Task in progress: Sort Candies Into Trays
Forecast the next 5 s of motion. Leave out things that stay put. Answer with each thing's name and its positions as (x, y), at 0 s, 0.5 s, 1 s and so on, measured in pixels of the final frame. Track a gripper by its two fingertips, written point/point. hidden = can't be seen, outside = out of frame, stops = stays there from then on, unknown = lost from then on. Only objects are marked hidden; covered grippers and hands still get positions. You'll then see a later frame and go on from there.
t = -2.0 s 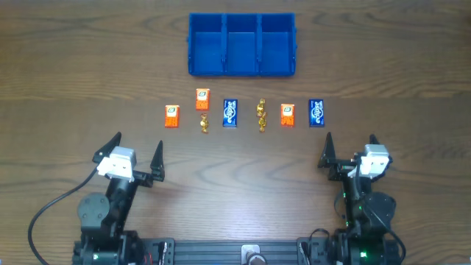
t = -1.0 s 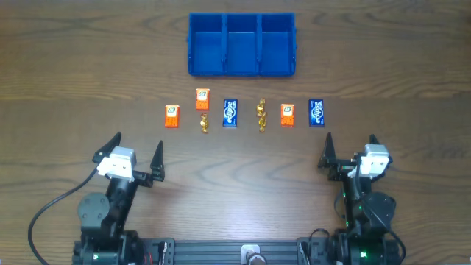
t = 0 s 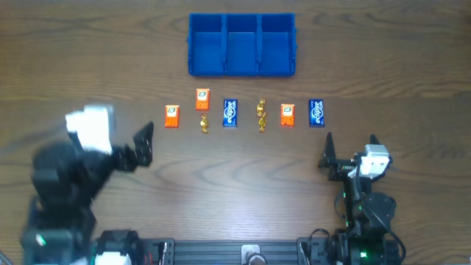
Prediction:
orange Tic Tac box: (171, 116) (171, 116) (171, 116) (171, 116) (171, 116) (171, 116) (171, 116) (172, 112) (174, 107) hidden (204, 40)
robot's left gripper: (109, 112)/(152, 120) (149, 103)/(184, 107) (158, 112)/(189, 114) (156, 112)/(184, 114) (163, 110)/(187, 114) (163, 111)/(186, 113) (164, 110)/(185, 111) (171, 109)/(180, 110) (171, 99)/(182, 99) (188, 16)/(202, 16) (199, 32)/(211, 33)

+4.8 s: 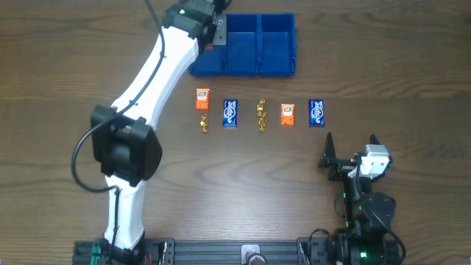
orange Tic Tac box: (208, 38) (199, 42) (202, 42) (205, 43) hidden hidden (211, 58) hidden hidden hidden (211, 58)
robot's left gripper: (201, 27)/(214, 28) (194, 33)/(206, 33) (197, 34)/(209, 34) (190, 32)/(222, 34) (192, 38)/(226, 41) (189, 67)/(225, 69) (188, 87)/(221, 87) (190, 95)/(221, 96) (195, 97)/(215, 97) (199, 97)/(210, 97) (200, 58)/(213, 58)

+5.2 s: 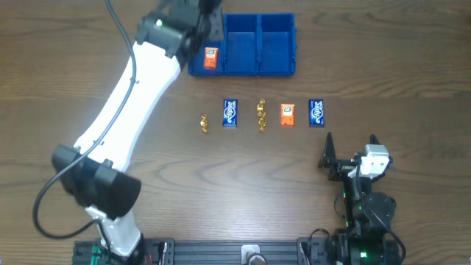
robot's left gripper: (198, 15)/(212, 14) (197, 34)/(209, 33) (192, 33)/(217, 32) (194, 38)/(228, 38) (270, 87)/(307, 91) (276, 107)/(310, 109) (280, 110)/(307, 111) (277, 111)/(302, 111) (278, 113)/(297, 114) (283, 113)/(294, 113) (269, 63)/(282, 62)

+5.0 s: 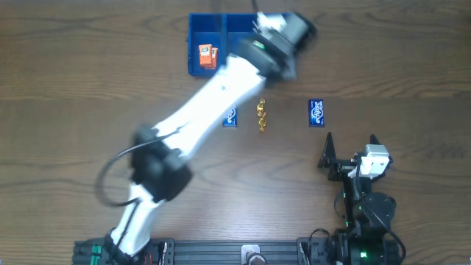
robot's left gripper: (269, 63)/(282, 62) (197, 21)/(211, 20) (199, 36)/(211, 36) (195, 37)/(210, 38) (187, 35)/(221, 36) (110, 24)/(159, 21) (87, 115)/(135, 117) (111, 129)/(152, 134) (112, 133)/(152, 138) stops

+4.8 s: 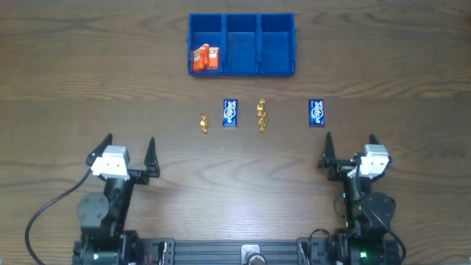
robot's right gripper: (332, 131)/(371, 133) (327, 133)/(363, 136) (336, 103)/(377, 112) (310, 103)/(345, 108) (302, 108)/(335, 108) (307, 108)/(323, 109) (309, 108)/(320, 108) (276, 26)/(290, 26) (228, 12)/(243, 11) (232, 30)/(244, 31) (237, 30)/(249, 31)

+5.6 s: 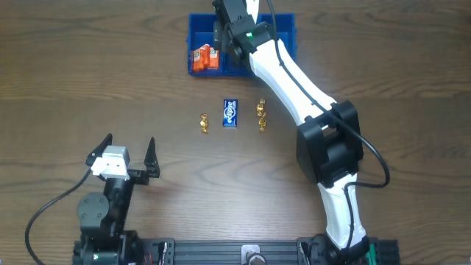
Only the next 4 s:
blue Eclipse pack: (230, 113) (230, 113) (230, 113) (230, 113) (230, 113) (230, 113) hidden hidden (244, 41)
robot's right gripper: (226, 29)/(261, 32) (225, 68)/(263, 68) (211, 114)/(245, 115) (213, 112)/(246, 114) (216, 109)/(247, 112) (228, 109)/(236, 109) (221, 69)/(232, 69) outside (240, 23)/(251, 23)

